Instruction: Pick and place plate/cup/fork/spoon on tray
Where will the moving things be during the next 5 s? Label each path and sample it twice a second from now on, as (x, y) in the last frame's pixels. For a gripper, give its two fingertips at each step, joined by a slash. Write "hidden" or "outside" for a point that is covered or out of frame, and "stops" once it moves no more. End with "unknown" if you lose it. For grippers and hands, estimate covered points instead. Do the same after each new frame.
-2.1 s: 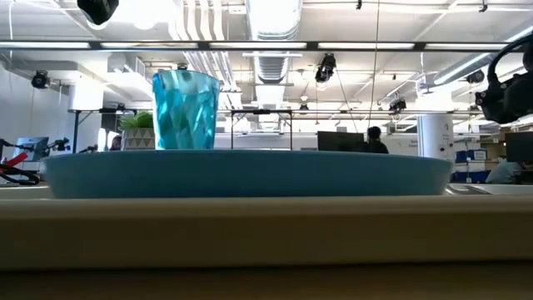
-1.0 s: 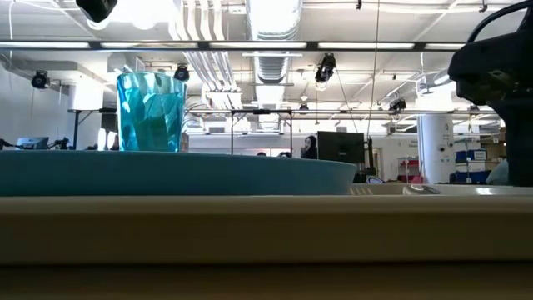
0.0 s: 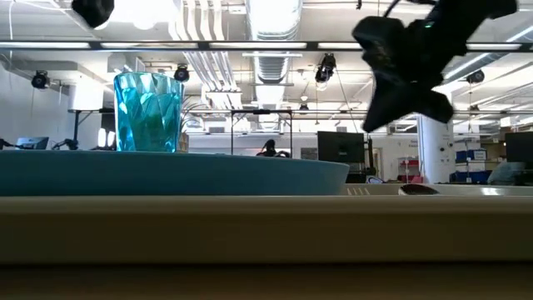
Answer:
blue plate: (132, 175) (132, 175) (132, 175) (133, 175) (141, 175) (148, 175) (148, 175) (148, 175) (163, 175) (181, 175) (199, 176)
translucent blue cup: (148, 129) (148, 129) (148, 129) (149, 129) (153, 129) (157, 129) (157, 129) (157, 129) (161, 129) (168, 129) (176, 129)
beige tray: (217, 225) (217, 225) (217, 225) (217, 225) (222, 225) (227, 225) (227, 225) (227, 225) (236, 226) (247, 226) (258, 227)
metal spoon: (420, 191) (420, 191) (420, 191) (421, 191) (425, 191) (430, 191) (430, 191) (430, 191) (439, 191) (448, 191) (457, 191)
metal fork: (358, 193) (358, 193) (358, 193) (359, 193) (364, 193) (368, 193) (368, 193) (368, 193) (377, 193) hidden hidden
robot's left gripper: outside (40, 97)/(40, 97) (13, 160)/(13, 160) (8, 185)/(8, 185) (34, 184)/(34, 184) (57, 179)/(57, 179) (77, 171)/(77, 171) (40, 186)/(40, 186) (51, 207)/(51, 207) (66, 203)/(66, 203) (85, 134)/(85, 134)
robot's right gripper: (353, 159)/(353, 159) (339, 104)/(339, 104) (347, 32)/(348, 32) (345, 43)/(345, 43) (347, 40)/(347, 41) (347, 40)/(347, 40) (347, 39)/(347, 39) stops

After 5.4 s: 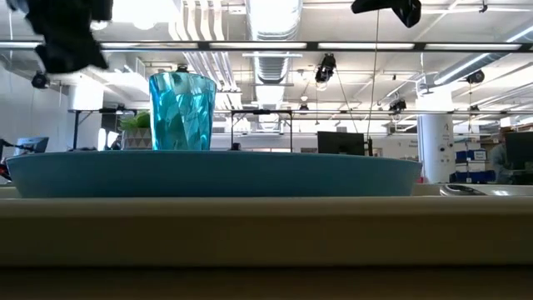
robot's left gripper: (106, 67)/(106, 67) outside outside outside outside outside outside outside outside (72, 2)/(72, 2) (77, 6)/(77, 6)
robot's right gripper: (351, 33)/(351, 33) (352, 17)/(352, 17) outside outside outside outside outside (407, 21)/(407, 22) (421, 44)/(420, 44) (455, 6)/(455, 7) (453, 35)/(453, 35)

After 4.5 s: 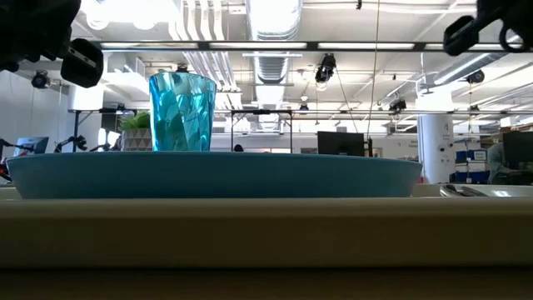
robot's left gripper: (72, 2)/(72, 2) (77, 6)/(77, 6) (86, 15)/(86, 15) (95, 23)/(95, 23) (119, 23)/(119, 23) (144, 64)/(144, 64) (137, 48)/(137, 48) (147, 58)/(147, 58) (130, 48)/(130, 48) (100, 19)/(100, 19) (100, 30)/(100, 30)
robot's right gripper: (455, 6)/(455, 7) (453, 35)/(453, 35) (441, 82)/(441, 82) (432, 90)/(432, 90) (414, 110)/(414, 110) (402, 108)/(402, 108) (421, 107)/(421, 107) (408, 117)/(408, 117) (407, 106)/(406, 106) (404, 107)/(404, 107) (402, 108)/(402, 109)

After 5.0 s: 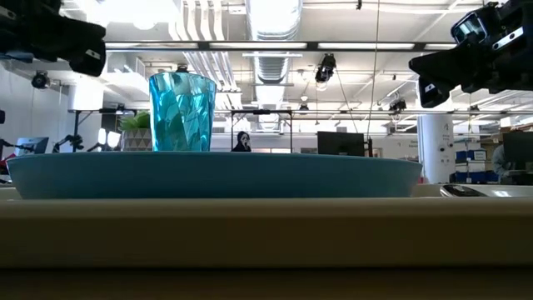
robot's left gripper: (100, 30)/(100, 30) (104, 39)/(104, 39) (105, 52)/(105, 52) (106, 58)/(106, 58) (105, 55)/(105, 55) (105, 55)/(105, 55) (103, 51)/(103, 51) stops
robot's right gripper: (402, 108)/(402, 109) (403, 109)/(402, 109) (403, 109)/(403, 109) (404, 119)/(404, 119) (411, 116)/(411, 116) (419, 113)/(419, 113) (425, 59)/(425, 59) (430, 74)/(429, 74) (438, 74)/(438, 74) (437, 102)/(437, 102) (437, 108)/(437, 108)

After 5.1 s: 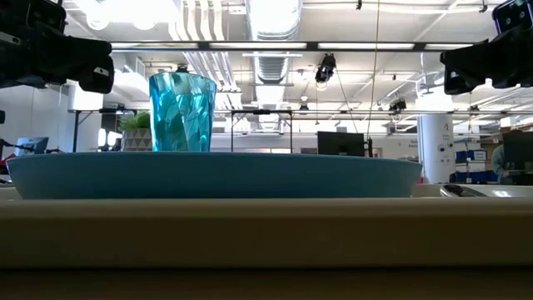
robot's right gripper: (437, 108)/(437, 108) (437, 108)/(437, 108) (437, 108)/(437, 108) (437, 108)/(437, 108) (437, 108)/(437, 108) (530, 73)/(530, 73) outside stops

